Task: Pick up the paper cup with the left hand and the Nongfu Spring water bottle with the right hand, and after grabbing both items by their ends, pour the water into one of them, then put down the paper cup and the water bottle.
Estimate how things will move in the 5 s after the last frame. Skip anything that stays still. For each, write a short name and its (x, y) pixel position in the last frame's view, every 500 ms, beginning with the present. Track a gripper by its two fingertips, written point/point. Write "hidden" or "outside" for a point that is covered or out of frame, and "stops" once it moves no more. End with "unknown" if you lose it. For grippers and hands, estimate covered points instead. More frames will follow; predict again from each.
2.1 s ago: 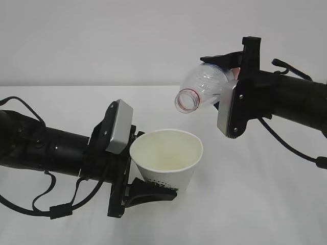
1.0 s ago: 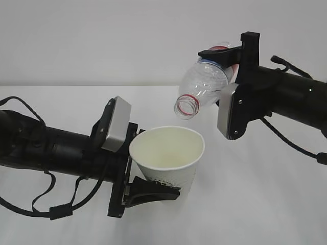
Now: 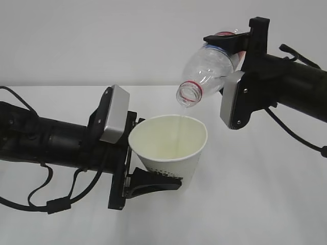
clear plastic water bottle: (213, 65) (214, 62) (215, 58) (215, 57) (215, 57) (215, 57) (215, 57) (215, 57) (215, 58) stops
robot's right gripper: (205, 68)/(209, 40) (207, 62)/(212, 33) (207, 62)/(212, 33) (208, 61)/(212, 33) (208, 61)/(212, 33) (208, 61)/(212, 33) (208, 61)/(212, 33) (208, 61)/(212, 33) (206, 63)/(210, 34) stops

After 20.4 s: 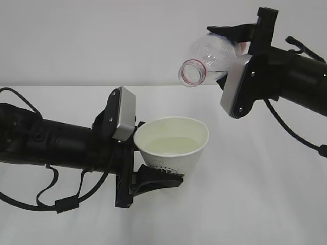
clear plastic water bottle: (216, 56) (217, 53) (218, 49) (219, 45) (220, 40) (220, 39) (221, 40) (223, 39) (227, 37) (234, 32) (245, 25)
robot's right gripper: (205, 61)/(212, 32) (204, 61)/(213, 32) (203, 61)/(214, 32) (202, 61)/(215, 33) (200, 60)/(216, 34) (200, 59)/(217, 36) (199, 57)/(217, 37) (199, 56)/(217, 39) (199, 56)/(217, 39) (214, 40)/(236, 29) (224, 35)/(247, 25)

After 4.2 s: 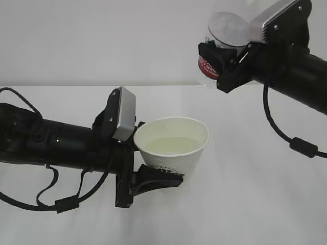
clear plastic water bottle: (228, 36) (239, 28) (254, 22) (264, 20) (272, 20) (282, 26) (291, 40) (301, 53) (299, 67) (288, 82) (284, 85)
robot's right gripper: (205, 48)/(225, 34) (220, 37)/(243, 26) (233, 33)/(256, 25) (244, 32)/(268, 26) (250, 31)/(275, 26) (263, 37)/(288, 33) (296, 35)/(322, 34) (291, 55)/(316, 53) (277, 79)/(300, 76) (269, 90)/(290, 87) (265, 91)/(286, 88)

